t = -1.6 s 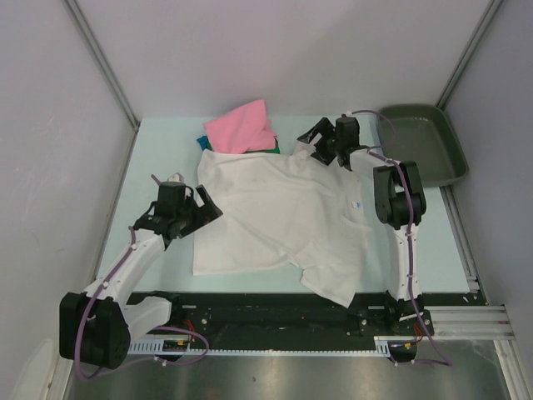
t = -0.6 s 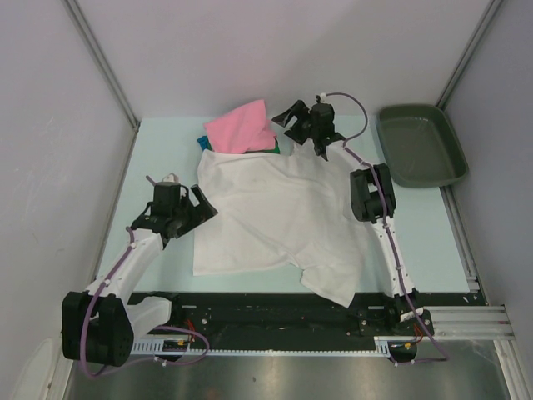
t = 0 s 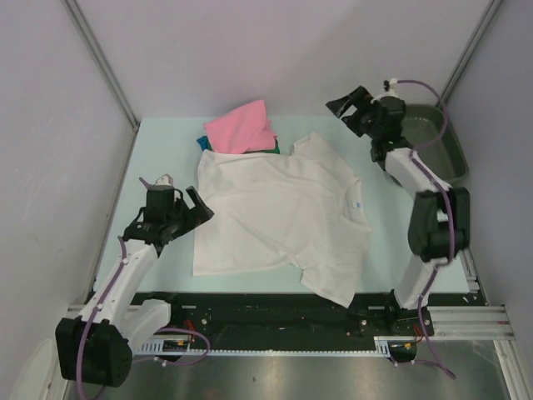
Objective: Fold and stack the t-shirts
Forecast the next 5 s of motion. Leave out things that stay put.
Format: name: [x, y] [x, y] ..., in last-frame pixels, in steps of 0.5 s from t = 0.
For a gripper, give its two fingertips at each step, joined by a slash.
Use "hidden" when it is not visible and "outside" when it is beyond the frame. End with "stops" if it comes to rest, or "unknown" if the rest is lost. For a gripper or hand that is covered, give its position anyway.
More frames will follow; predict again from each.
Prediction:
robot's left gripper: [188, 226]/[211, 212] [199, 244]/[221, 231] [191, 274]/[208, 258] [192, 276]/[204, 264] [203, 261]/[203, 261] [206, 258]/[206, 258] stops
robot's right gripper: [326, 105]/[341, 118] [336, 180]/[361, 189] [321, 221]/[347, 225] [316, 228]/[342, 231] [325, 230]/[350, 235] [331, 270]/[355, 277] [339, 292]/[358, 301] [339, 298]/[352, 306] [342, 300]/[347, 303] stops

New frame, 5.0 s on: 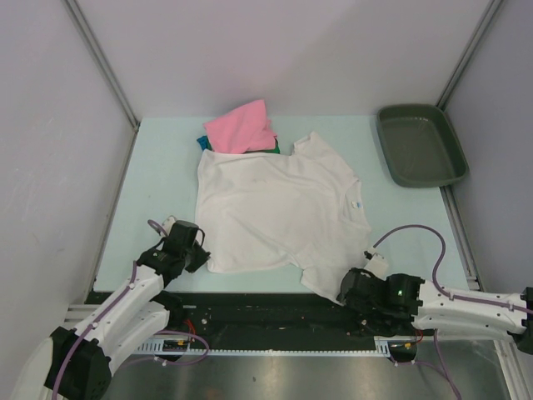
robot's left gripper: [207, 256]/[207, 256] [207, 257]/[207, 257] [206, 256]/[206, 256] [205, 252]/[205, 252] [204, 238]/[204, 238] [195, 237]/[195, 237] [193, 241]/[193, 241] [201, 236]/[201, 236] [199, 240]/[199, 240] [202, 239]/[202, 239] [198, 231]/[201, 226]
robot's right gripper: [339, 299]/[348, 303] [335, 297]/[349, 302] [341, 299]/[344, 300] [342, 286]/[342, 286] [355, 252]/[355, 252] [374, 244]/[374, 244] [383, 236]/[383, 236] [364, 222]/[364, 222] [348, 204]/[348, 204] [342, 197]/[342, 197] [328, 182]/[335, 186]

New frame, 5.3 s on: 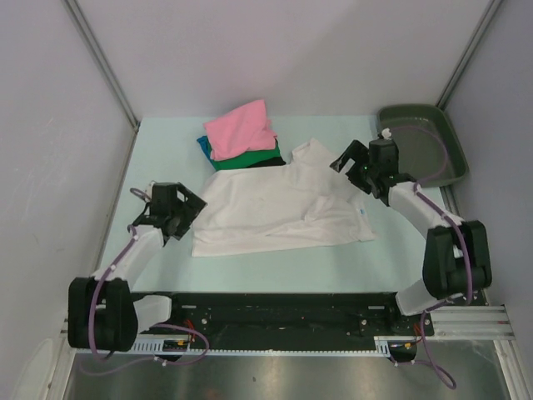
white t-shirt: [286, 207] [286, 207] [286, 207] [285, 207] [284, 208] [284, 208] [284, 208] [286, 208] [290, 214] [289, 226] [290, 230]
robot's left gripper: [188, 225]/[204, 204] [202, 263]/[217, 243] [205, 256]/[211, 244] [207, 250]/[207, 250] [203, 250]/[203, 250] [203, 249]/[203, 249] [201, 249]/[201, 249] [201, 247]/[201, 247] [198, 251]/[198, 251] [194, 267]/[203, 254] [192, 257]/[205, 237]
robot's right gripper: [332, 165]/[352, 180] [341, 194]/[363, 206] [339, 205]/[362, 216] [343, 210]/[366, 223] [356, 234]/[373, 249] [361, 237]/[375, 251] [363, 231]/[373, 241] [379, 234]/[379, 234] [385, 236]/[385, 236] [376, 241]/[389, 255] [369, 213]/[393, 232]

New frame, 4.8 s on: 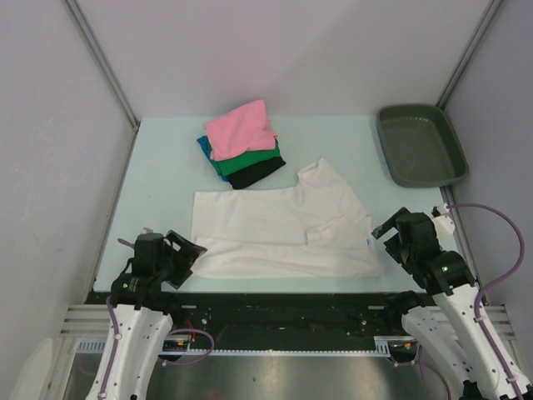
robot's left gripper: [191, 270]/[204, 250] [194, 245]/[209, 225] [195, 223]/[206, 210] [198, 242]/[205, 234] [197, 241]/[205, 234] [199, 241]/[204, 237] [200, 238]/[200, 238] [196, 243]/[196, 243] [189, 251]/[197, 244] [181, 234]/[201, 214] [179, 206]/[200, 191]
robot's right gripper: [377, 230]/[399, 253] [349, 200]/[374, 214] [345, 178]/[366, 191] [331, 183]/[354, 194] [333, 187]/[356, 197] [334, 190]/[357, 200] [334, 192]/[357, 202] [335, 192]/[357, 203] [336, 191]/[358, 202] [331, 178]/[355, 189] [330, 152]/[353, 159]

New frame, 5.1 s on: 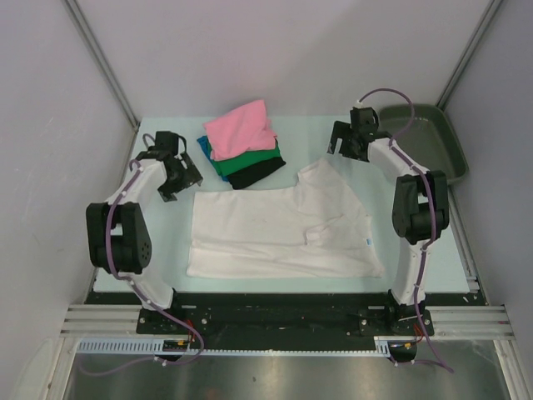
white t-shirt: [290, 230] [290, 230] [290, 230] [290, 230] [290, 230] [290, 230] [290, 230] [288, 235] [285, 247] stops
robot's left gripper: [176, 198]/[198, 185] [187, 198]/[206, 190] [198, 194]/[206, 190] [199, 193]/[199, 193] [199, 193]/[199, 193] [199, 193]/[199, 193] [197, 192]/[197, 192] [193, 199]/[193, 199] [193, 218]/[193, 218] [186, 227]/[208, 213] [192, 215]/[212, 201]
robot's right gripper: [331, 151]/[355, 157] [330, 152]/[355, 155] [330, 157]/[354, 160] [325, 162]/[349, 164] [319, 158]/[339, 160] [327, 161]/[327, 161] [333, 165]/[333, 165] [345, 176]/[345, 176] [345, 230]/[345, 230] [333, 248]/[366, 253] [362, 204]/[388, 220]

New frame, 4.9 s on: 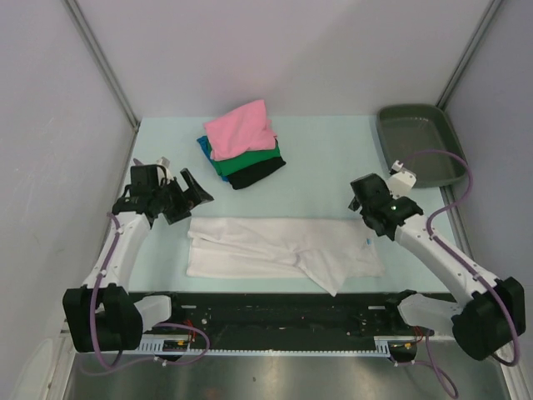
white t-shirt: [286, 248] [286, 248] [286, 248] [286, 248] [286, 248] [291, 245] [299, 240] [305, 237] stops
robot's left gripper: [191, 213]/[211, 198] [193, 224]/[213, 210] [194, 227]/[214, 212] [195, 227]/[215, 213] [195, 227]/[215, 213] [194, 228]/[215, 214] [193, 229]/[213, 216] [187, 221]/[208, 207] [194, 218]/[213, 206] [204, 242]/[220, 228] [208, 241]/[218, 231]
robot's right gripper: [361, 205]/[389, 220] [364, 214]/[380, 227] [363, 218]/[369, 224] [366, 220]/[373, 226] [366, 227]/[366, 227] [373, 211]/[373, 211] [371, 205]/[371, 205] [370, 180]/[386, 200] [328, 159]/[351, 172] [259, 224]/[283, 222] [257, 230]/[282, 227]

